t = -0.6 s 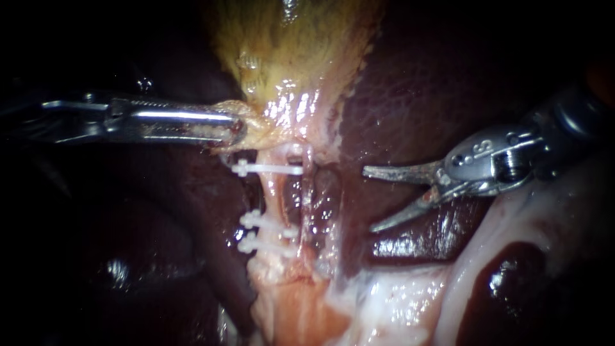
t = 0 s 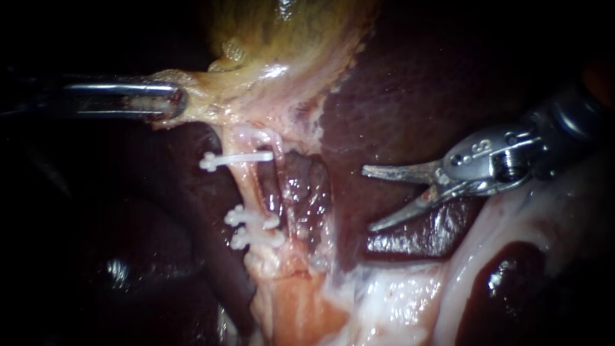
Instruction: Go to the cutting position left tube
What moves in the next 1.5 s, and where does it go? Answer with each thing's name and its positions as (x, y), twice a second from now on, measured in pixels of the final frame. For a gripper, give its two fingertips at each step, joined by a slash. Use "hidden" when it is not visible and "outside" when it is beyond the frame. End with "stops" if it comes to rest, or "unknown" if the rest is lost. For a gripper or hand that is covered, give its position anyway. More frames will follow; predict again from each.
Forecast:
left gripper: (185, 97)/(183, 109) (189, 101)/(185, 112) (195, 102)/(191, 114) (197, 104)/(193, 116)
right gripper: (363, 170)/(369, 229) (311, 172)/(311, 230) (283, 176)/(279, 229) (259, 180)/(246, 222)

